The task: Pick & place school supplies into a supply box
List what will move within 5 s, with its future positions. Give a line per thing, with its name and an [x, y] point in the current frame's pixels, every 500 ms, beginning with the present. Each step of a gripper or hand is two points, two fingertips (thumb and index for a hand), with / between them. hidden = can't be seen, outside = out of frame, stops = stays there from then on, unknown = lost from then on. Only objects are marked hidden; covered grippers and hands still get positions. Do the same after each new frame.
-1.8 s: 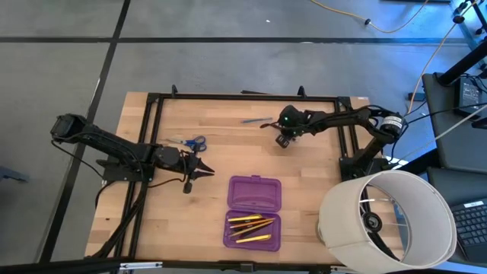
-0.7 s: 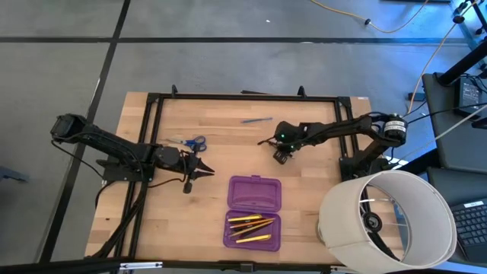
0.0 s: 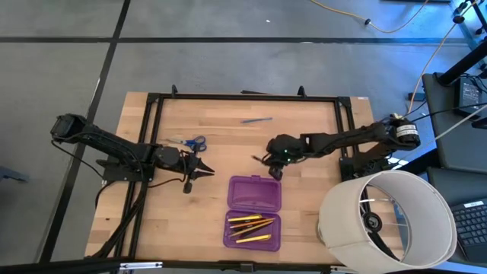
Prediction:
black marker: [267, 162] [256, 197] [254, 215] [253, 231] [253, 235] stops
robot's left gripper: [215, 172]/[215, 174] [215, 172]/[215, 174] [215, 172]/[215, 174] [215, 172]/[215, 174] [215, 172]/[215, 174] [215, 172]/[215, 174] [215, 172]/[215, 174] [215, 172]/[215, 174] [215, 172]/[215, 174] [216, 166]/[215, 173] [215, 162]/[215, 173]
robot's right gripper: [265, 165]/[265, 163] [253, 198]/[253, 197] [250, 224]/[250, 223] [253, 229]/[253, 227] [253, 229]/[253, 227] [254, 232]/[253, 227] [259, 227]/[256, 221] [278, 195]/[276, 190] [290, 176]/[290, 171] [296, 181]/[294, 175] [297, 180]/[295, 175]

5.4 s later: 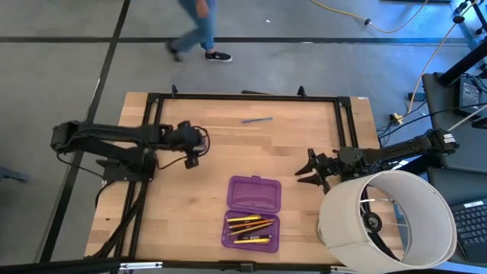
blue-handled scissors: [190, 143] [190, 143] [190, 143] [190, 143] [190, 143] [190, 143] [191, 146] [192, 151] [198, 160] [220, 180] [240, 209]
hand on the left: [207, 11]/[203, 17] [252, 24]/[246, 29] outside outside outside outside outside outside outside outside outside
robot's left gripper: [201, 141]/[203, 151] [199, 139]/[200, 148] [198, 139]/[198, 148] [198, 140]/[199, 149] [200, 138]/[202, 147] [202, 140]/[202, 149] [202, 144]/[203, 150] [203, 150]/[204, 153] [210, 154]/[210, 156] [231, 180]/[230, 184] [254, 211]/[253, 215]

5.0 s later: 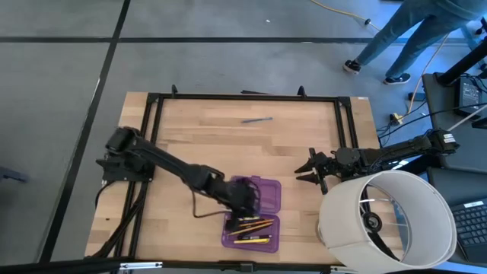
blue-handled scissors: [240, 209] [250, 228] stops
hand on the right: outside outside outside [364, 11]/[368, 16] outside outside outside outside [432, 8]/[432, 13] [450, 18]/[447, 23] [458, 26]/[454, 32]
robot's left gripper: [254, 211]/[253, 215] [266, 231]/[265, 235] [264, 236]/[262, 240] [264, 232]/[261, 237] [257, 214]/[254, 221] [251, 191]/[248, 198] [233, 176]/[232, 183] [216, 168]/[215, 175] [215, 167]/[214, 174] [214, 169]/[213, 176] [212, 170]/[212, 177]
robot's right gripper: [296, 178]/[294, 173] [296, 178]/[295, 173] [296, 178]/[295, 173] [296, 178]/[295, 173] [296, 177]/[294, 173] [295, 177]/[294, 172] [295, 177]/[294, 172] [292, 166]/[292, 162] [272, 140]/[274, 137] [247, 124]/[249, 121] [248, 112]/[249, 108]

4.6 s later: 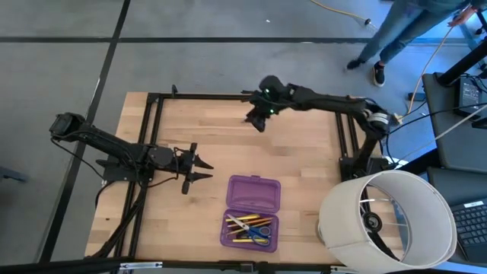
light blue pen: [257, 119] [257, 119] [257, 119] [257, 119] [257, 119] [257, 119] [257, 119] [257, 119] [258, 123] [258, 125] [257, 130]
hand on the right: [454, 20]/[450, 25] [460, 28]/[455, 34] outside outside outside outside outside outside outside outside outside
robot's right gripper: [245, 121]/[246, 117] [249, 112]/[250, 108] [250, 114]/[251, 108] [249, 113]/[252, 106] [251, 117]/[252, 108] [250, 121]/[252, 112] [254, 123]/[256, 115] [259, 125]/[260, 119] [261, 128]/[261, 125] [260, 129]/[260, 129] [259, 133]/[259, 133]

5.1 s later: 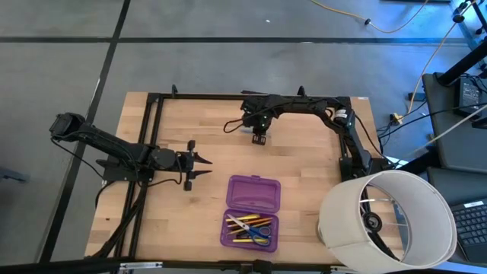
light blue pen: [256, 131] [253, 148] [250, 165] [248, 192] [248, 214] [250, 222] [252, 223] stops
hand on the right: outside outside [396, 55]/[399, 61] [387, 56]/[390, 62] [350, 29]/[354, 35] outside outside outside outside outside outside
robot's right gripper: [257, 135]/[257, 134] [254, 147]/[254, 147] [249, 165]/[249, 164] [251, 195]/[251, 194] [250, 219]/[250, 219] [251, 222]/[251, 221] [251, 222]/[251, 220] [251, 222]/[251, 218] [254, 215]/[253, 212] [263, 194]/[263, 191] [281, 187]/[282, 184]

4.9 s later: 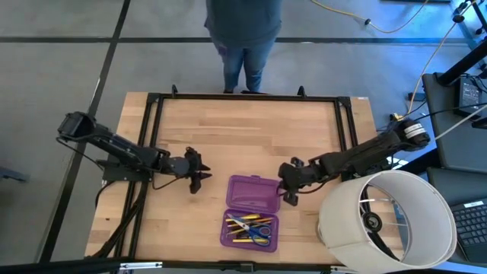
robot's left gripper: [211, 170]/[212, 175] [216, 176]/[217, 180] [225, 178]/[226, 183] [225, 180]/[226, 185] [226, 180]/[226, 185] [224, 181]/[225, 186] [224, 180]/[225, 185] [224, 180]/[225, 185] [224, 180]/[225, 184] [224, 180]/[225, 184] [218, 173]/[218, 178]

